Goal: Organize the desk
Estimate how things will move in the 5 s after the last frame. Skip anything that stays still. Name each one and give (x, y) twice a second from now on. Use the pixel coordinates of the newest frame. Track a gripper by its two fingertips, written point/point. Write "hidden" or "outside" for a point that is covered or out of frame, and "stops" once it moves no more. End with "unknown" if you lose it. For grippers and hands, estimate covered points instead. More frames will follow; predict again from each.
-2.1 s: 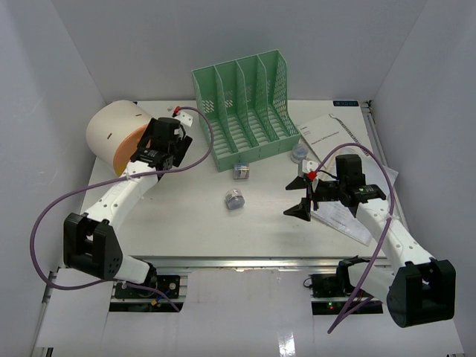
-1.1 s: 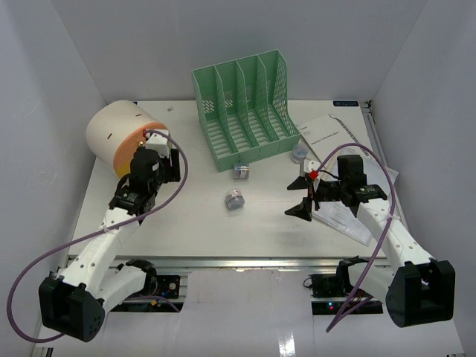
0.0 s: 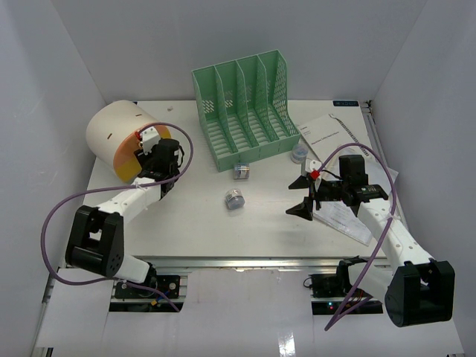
cream rounded drawer cabinet: (127, 140) (127, 140) (132, 140) (141, 141) stops
yellow drawer: (141, 158) (142, 158) (149, 158) (159, 160) (163, 162) (165, 165) stops
robot's left gripper: (145, 163)/(158, 156) (145, 158)/(151, 155) (156, 167)/(161, 164) (170, 174)/(175, 172) (171, 177)/(177, 175) (175, 182)/(181, 179) (175, 182)/(198, 176) (205, 196)/(225, 199) (233, 196)/(248, 212) (236, 185)/(245, 206) (231, 190)/(237, 203)

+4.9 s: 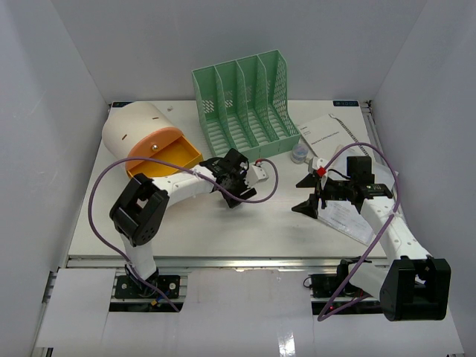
robot's left gripper: (231, 188)/(238, 204) (227, 167)/(236, 181) (186, 128)/(199, 141) (181, 137)/(192, 148) (178, 135)/(197, 152) (217, 148)/(239, 153) (225, 173)/(248, 171) (232, 171)/(250, 169) (240, 174)/(256, 176) (179, 138)/(198, 137) (155, 161)/(173, 157)

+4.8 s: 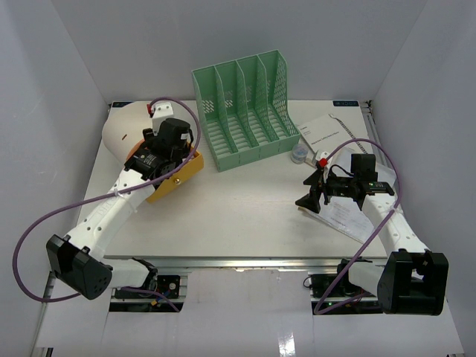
yellow drawer: (166, 167) (166, 167) (166, 167) (166, 167) (166, 167) (166, 167) (166, 167) (166, 167) (165, 166) (160, 163) (155, 160)
bluish translucent jar: (299, 153) (299, 153) (299, 153) (299, 153) (299, 153) (236, 158) (173, 165) (150, 175) (149, 176) hidden hidden
robot's left gripper: (158, 150)/(177, 146) (154, 166)/(172, 160) (155, 164)/(181, 155) (169, 168)/(191, 172) (170, 193)/(190, 196) (163, 194)/(183, 197) (144, 190)/(163, 193) (135, 192)/(154, 194) (140, 194)/(159, 196) (198, 193)/(203, 194) (181, 182)/(196, 193)
robot's right gripper: (295, 201)/(303, 183) (295, 201)/(303, 183) (301, 178)/(317, 166) (295, 154)/(315, 148) (293, 154)/(307, 150) (265, 167)/(273, 157) (176, 172)/(176, 155) (144, 184)/(148, 168) (143, 183)/(147, 160) (250, 170)/(251, 167) (273, 189)/(274, 186)

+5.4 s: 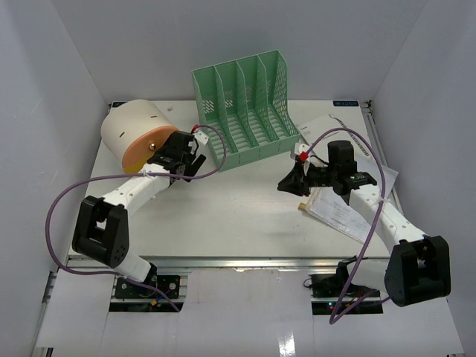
cream rounded drawer cabinet: (141, 139) (141, 139) (141, 138) (140, 138) (140, 138) (140, 139) (143, 143) (151, 150) stops
yellow drawer: (152, 157) (153, 157) (153, 157) (153, 157) (153, 157) (152, 159) (154, 163) (161, 170) stops
grey-green drawer: hidden hidden (158, 167) (158, 167) (157, 167) (156, 169) (158, 173) (164, 179) stops
robot's left gripper: (164, 156)/(184, 170) (176, 160)/(178, 160) (159, 186)/(176, 178) (160, 171)/(173, 164) (157, 170)/(170, 164) (158, 169)/(164, 167) (163, 179)/(169, 177) (166, 187)/(180, 182) (168, 189)/(185, 182) (172, 186)/(173, 186) (170, 192)/(185, 185)
robot's right gripper: (277, 187)/(277, 184) (280, 185)/(280, 182) (281, 185)/(281, 181) (281, 184)/(282, 180) (282, 184)/(282, 180) stops

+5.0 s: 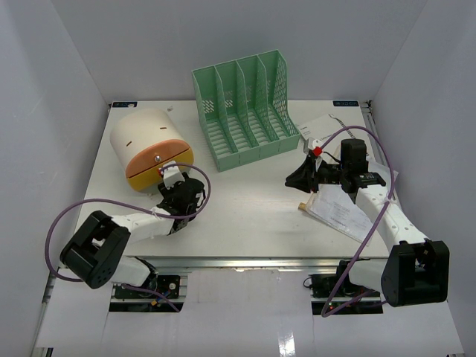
cream rounded drawer cabinet: (151, 150) (151, 149) (153, 149) (165, 154) (170, 156) (171, 156) (170, 155) (164, 150) stops
yellow drawer: (161, 170) (161, 168) (163, 167) (178, 172) (183, 174) (184, 175) (182, 173) (178, 167) stops
grey-green drawer: (164, 179) (164, 179) (167, 178) (181, 182) (187, 184) (187, 184) (187, 184) (183, 179) stops
robot's left gripper: (172, 191)/(185, 185) (165, 187)/(181, 178) (166, 184)/(172, 181) (180, 188)/(186, 186) (194, 200)/(196, 199) (194, 205)/(194, 205) (193, 209)/(201, 205) (185, 211)/(196, 206) (186, 191)/(203, 183) (180, 186)/(194, 179) (182, 180)/(193, 175)
robot's right gripper: (285, 183)/(285, 178) (284, 183)/(285, 179) (285, 182)/(286, 178) (285, 182)/(286, 178) (278, 186)/(279, 181) (228, 163)/(227, 157) (202, 182)/(202, 180) (188, 163)/(189, 159) (246, 178)/(246, 170) (273, 186)/(274, 178) (272, 186)/(273, 178)

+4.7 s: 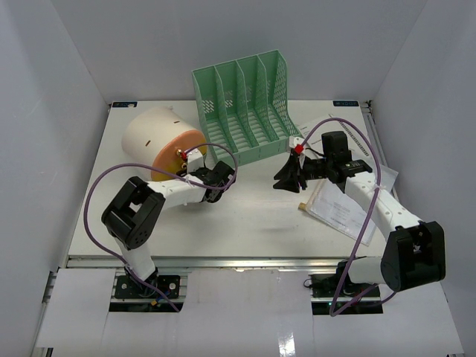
grey-green drawer: (184, 177) (184, 176) (187, 176) (192, 177) stops
robot's left gripper: (181, 185)/(194, 179) (183, 179)/(192, 175) (186, 181)/(190, 179) (204, 192)/(209, 190) (203, 202)/(225, 193) (215, 206)/(237, 208) (197, 214)/(215, 217) (193, 217)/(211, 220) (190, 217)/(208, 219) (188, 217)/(206, 219) (187, 215)/(205, 216)
robot's right gripper: (273, 186)/(273, 178) (273, 186)/(273, 178) (273, 186)/(273, 178) (273, 185)/(274, 177) (282, 201)/(284, 184) (299, 215)/(300, 193) (299, 207)/(300, 202) (272, 191)/(272, 189) (293, 220)/(298, 199) (303, 211)/(307, 200) (283, 205)/(284, 201)

